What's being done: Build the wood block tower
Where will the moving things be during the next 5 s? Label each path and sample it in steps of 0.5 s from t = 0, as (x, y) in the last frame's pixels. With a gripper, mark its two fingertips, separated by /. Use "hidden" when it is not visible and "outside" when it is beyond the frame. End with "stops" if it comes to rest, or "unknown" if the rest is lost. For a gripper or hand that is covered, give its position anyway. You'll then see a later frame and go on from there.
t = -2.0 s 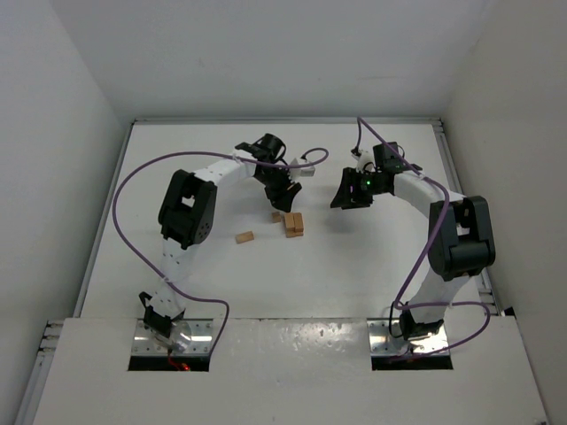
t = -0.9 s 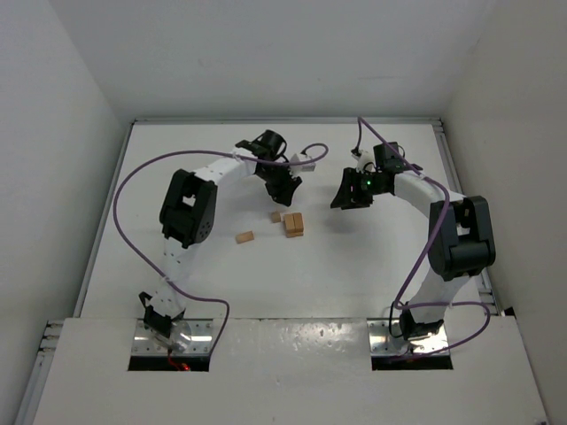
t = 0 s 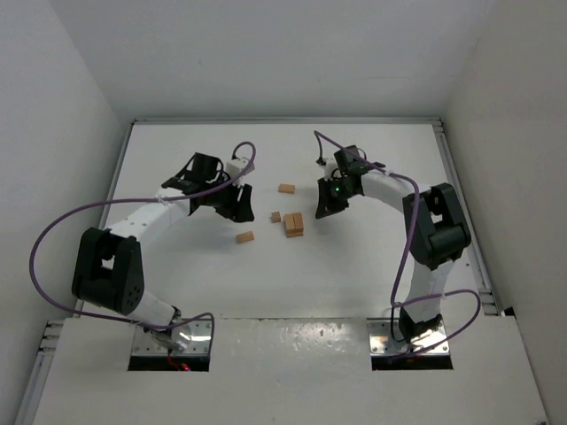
robot's left gripper: (243, 212)/(254, 218) (241, 212)/(254, 218) (242, 210)/(256, 217) (242, 211)/(256, 217) (263, 220)/(265, 221) (274, 230)/(275, 231) (277, 227)/(277, 227) (279, 224)/(279, 224) stops
robot's right gripper: (317, 216)/(318, 216) (311, 217)/(313, 216) (308, 217)/(312, 217) (307, 218)/(311, 217) (316, 218)/(320, 217) (323, 214)/(327, 213) (325, 215)/(330, 214) (328, 214)/(333, 214) stops

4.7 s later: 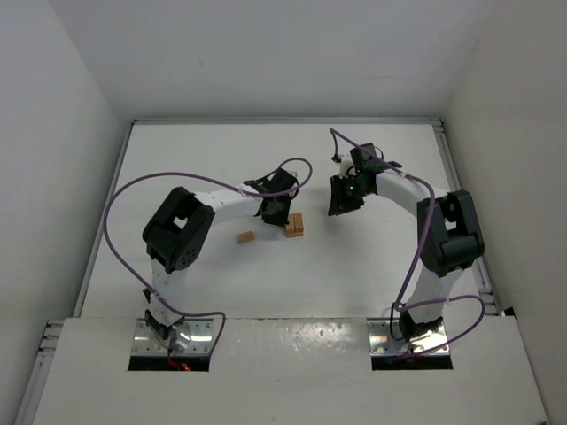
rectangular wood block: hidden hidden (286, 189) (286, 189) (286, 189) (286, 189) (287, 190) (283, 199) (254, 197) hidden (244, 217)
robot's left gripper: (281, 225)/(283, 225) (282, 225)/(283, 225) (273, 232)/(274, 232) (244, 179)/(265, 190) (275, 167)/(280, 186) (281, 178)/(281, 197) (287, 178)/(287, 196) (293, 200)/(292, 205) (254, 195)/(256, 200) (243, 230)/(245, 235) (244, 219)/(247, 224)
robot's right gripper: (330, 214)/(335, 213) (330, 214)/(335, 213) (330, 214)/(335, 213) (338, 209)/(354, 204) (363, 209)/(381, 204) (361, 211)/(379, 207) (361, 208)/(378, 204) (361, 204)/(377, 200) (350, 205)/(366, 201) (339, 211)/(354, 204) (339, 213)/(354, 206)

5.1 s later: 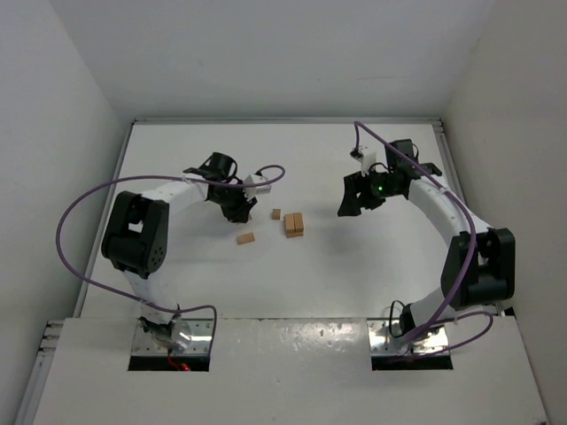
rectangular wood block: (244, 217) (245, 234) (249, 247) (249, 250) (247, 250) (246, 250) (246, 250) (248, 254) stops
rectangular wood block: (245, 238) (248, 244) (252, 255) (253, 258) stops
robot's left gripper: (245, 216)/(247, 221) (245, 230)/(248, 236) (254, 245)/(257, 249) (249, 242)/(252, 250) (248, 226)/(250, 230) (237, 237)/(238, 238) (243, 240)/(243, 241) (247, 249)/(248, 250) (236, 235)/(238, 238) (185, 204)/(211, 209) (123, 202)/(154, 193)
robot's right gripper: (339, 213)/(354, 206) (340, 213)/(355, 206) (339, 213)/(355, 205) (339, 213)/(356, 205) (339, 213)/(356, 205) (336, 216)/(352, 207) (336, 216)/(352, 206) (336, 217)/(353, 206) (335, 218)/(352, 206) (302, 238)/(323, 220) (261, 251)/(282, 230)

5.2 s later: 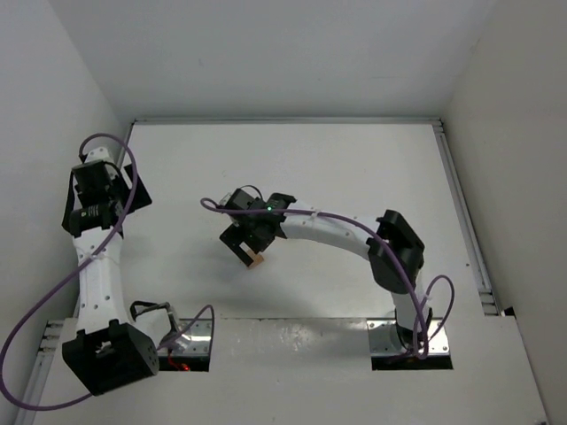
rectangular wood block: (249, 255) (249, 255) (249, 255) (249, 255) (249, 255) (249, 255) (250, 255) (250, 255) (251, 255) hidden (319, 236)
rectangular wood block: (254, 261) (254, 261) (254, 261) (254, 261) (254, 261) (254, 261) (254, 261) (255, 261) (260, 260) (288, 255) (317, 242)
robot's left gripper: (113, 207)/(143, 195) (115, 211)/(143, 197) (117, 212)/(145, 197) (117, 214)/(144, 199) (118, 214)/(144, 199) (120, 214)/(147, 199) (121, 214)/(147, 199) (123, 215)/(148, 200) (127, 214)/(152, 200) (139, 210)/(163, 199) (160, 194)/(182, 187)
robot's right gripper: (247, 257)/(268, 236) (244, 260)/(266, 240) (246, 265)/(267, 246) (245, 266)/(265, 247) (246, 266)/(265, 248) (246, 265)/(264, 249) (246, 263)/(261, 250) (248, 262)/(260, 252) (250, 261)/(261, 251) (278, 258)/(285, 244) (318, 244)/(318, 231)

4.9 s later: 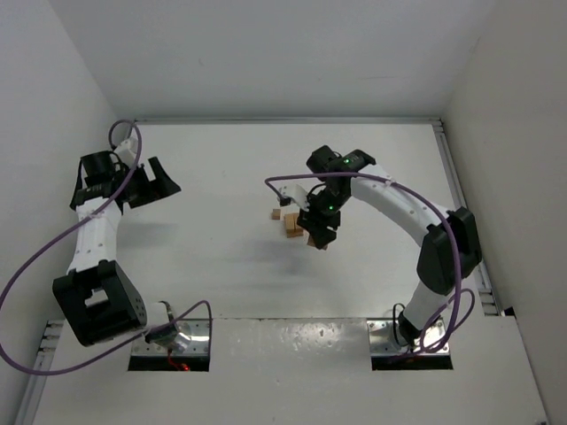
rectangular wood block: (319, 236) hidden hidden (294, 215) stops
rectangular wood block: (317, 243) (313, 236) (305, 230) (298, 225) stops
robot's right gripper: (317, 246)/(318, 233) (315, 237)/(311, 223) (305, 222)/(300, 209) (301, 219)/(296, 206) (299, 222)/(296, 209) stops

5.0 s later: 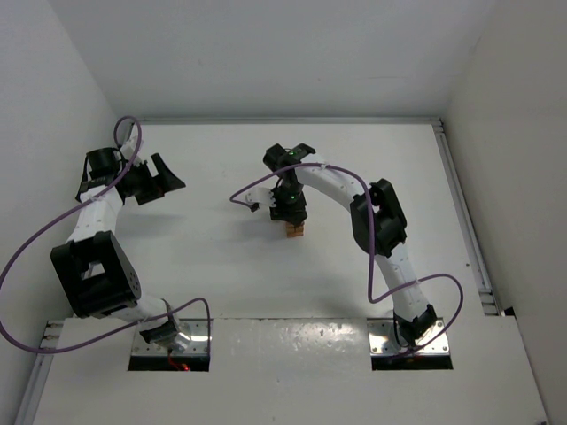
robot's left gripper: (165, 193)/(184, 184) (165, 194)/(184, 185) (165, 194)/(184, 185) (166, 195)/(185, 186) (166, 195)/(185, 186) (166, 195)/(185, 185) (203, 181)/(215, 194) (258, 209)/(256, 222) (272, 205)/(269, 219) (276, 206)/(270, 223) (279, 210)/(276, 222)
robot's right gripper: (297, 224)/(294, 212) (297, 224)/(294, 212) (297, 224)/(294, 212) (297, 225)/(293, 212) (297, 227)/(293, 209) (298, 232)/(291, 206) (340, 176)/(352, 152) (353, 187)/(368, 173) (354, 186)/(369, 172) (350, 189)/(364, 174) (350, 191)/(364, 176)

